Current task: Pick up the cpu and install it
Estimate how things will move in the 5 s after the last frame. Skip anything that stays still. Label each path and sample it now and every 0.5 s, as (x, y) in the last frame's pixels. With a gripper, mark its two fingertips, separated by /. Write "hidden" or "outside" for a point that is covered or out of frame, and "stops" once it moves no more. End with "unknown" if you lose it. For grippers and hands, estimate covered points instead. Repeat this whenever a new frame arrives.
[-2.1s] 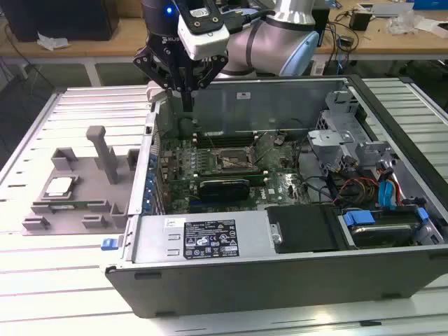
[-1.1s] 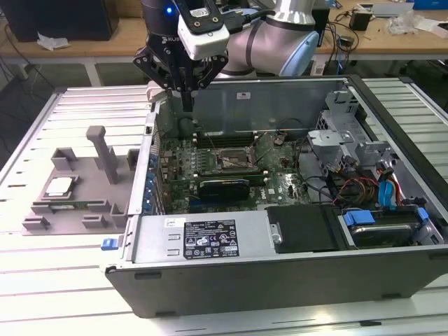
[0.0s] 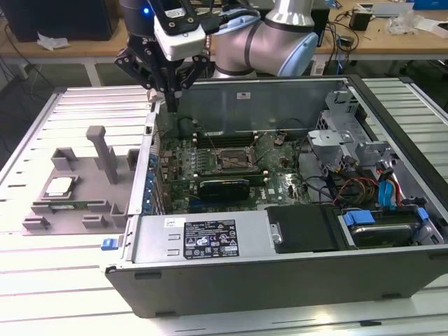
gripper: (176, 109)/(176, 109) (170, 109)/(170, 109) (168, 109)/(167, 109) (164, 110)/(164, 110) (161, 110)/(161, 110) (157, 110)/(157, 110) (153, 110)/(153, 110) (149, 110)/(149, 110) (145, 110)/(145, 110) (140, 110)/(140, 110) (135, 110)/(135, 110)

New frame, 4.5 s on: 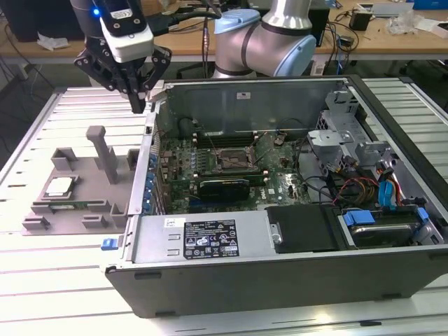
gripper: (140, 110)/(140, 110) (135, 110)/(135, 110) (128, 110)/(128, 110) (118, 112)/(117, 112) (111, 112)/(110, 112) (103, 113)/(102, 113) (97, 113)/(96, 113) (89, 114)/(88, 114) (78, 119)/(78, 119) (69, 123)/(69, 123) (60, 126)/(60, 126)

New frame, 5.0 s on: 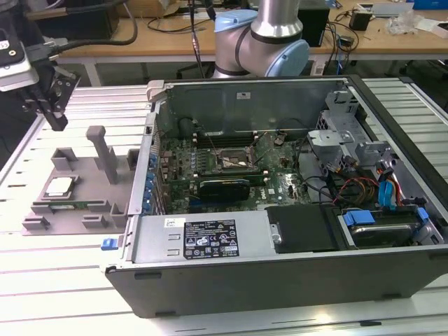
gripper: (60, 126)/(60, 126) (51, 129)/(51, 129) (44, 130)/(43, 130) (37, 132)/(37, 132) (30, 134)/(29, 134) (29, 140)/(29, 140) (35, 139)/(34, 139) (36, 139)/(35, 139) stops

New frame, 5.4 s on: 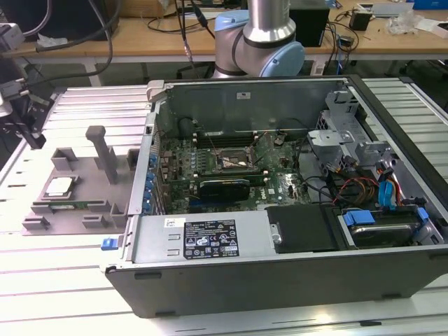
gripper: (39, 144)/(38, 144) (39, 146)/(39, 146) (40, 148)/(40, 148) (43, 152)/(42, 152) (46, 157)/(45, 157) (48, 161)/(48, 161) (51, 168)/(51, 168) (52, 171)/(52, 171) (53, 173)/(53, 173) (53, 173)/(53, 173) (58, 173)/(48, 173)

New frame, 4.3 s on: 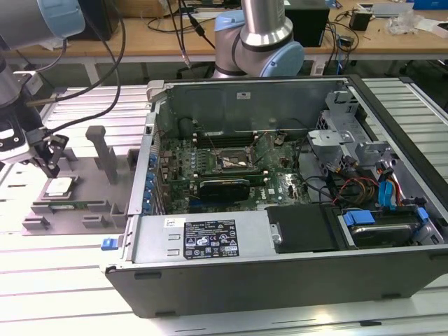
gripper: (53, 173)/(53, 173) (55, 173)/(51, 173) (62, 173)/(43, 173) (63, 174)/(44, 174) (64, 179)/(45, 179) (67, 181)/(48, 182) (67, 181)/(47, 182) (72, 180)/(41, 181) (73, 183)/(42, 184) stops

